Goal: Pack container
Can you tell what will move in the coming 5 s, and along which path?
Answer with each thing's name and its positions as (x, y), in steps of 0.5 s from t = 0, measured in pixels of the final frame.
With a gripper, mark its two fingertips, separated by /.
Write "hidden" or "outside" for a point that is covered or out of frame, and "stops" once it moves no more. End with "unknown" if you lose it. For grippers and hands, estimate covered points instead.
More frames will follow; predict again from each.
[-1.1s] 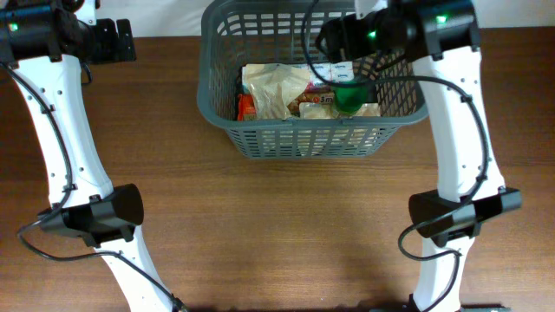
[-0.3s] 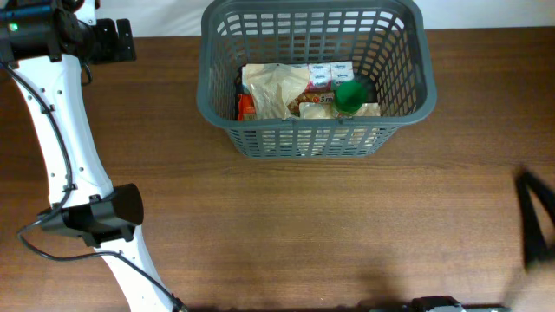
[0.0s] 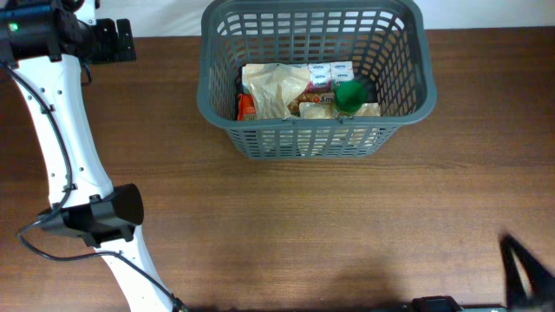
robot's left gripper: (79, 51)/(131, 46) (79, 51)/(131, 46) (79, 51)/(131, 46) (79, 51)/(131, 46) (79, 51)/(131, 46) (79, 51)/(131, 46) (79, 51)/(131, 46) (79, 51)/(131, 46) (65, 104)/(128, 98) (119, 156)/(177, 163) (144, 182)/(195, 189)
robot's right gripper: (503, 222)/outside (441, 158)/(505, 159) (457, 103)/(526, 104) (419, 152)/(472, 152) (421, 176)/(475, 175) (401, 178)/(449, 177) (393, 186)/(438, 185) stops

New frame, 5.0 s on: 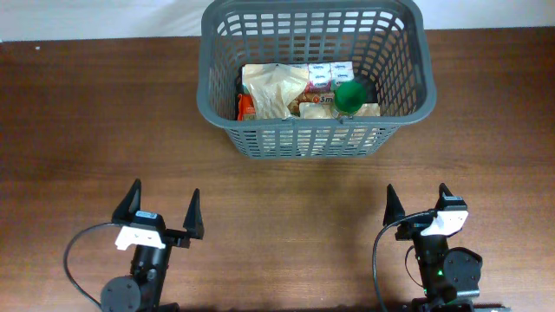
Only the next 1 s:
robot's left gripper: (144, 182)/(195, 189) (157, 189)/(202, 196) (158, 190)/(203, 197)

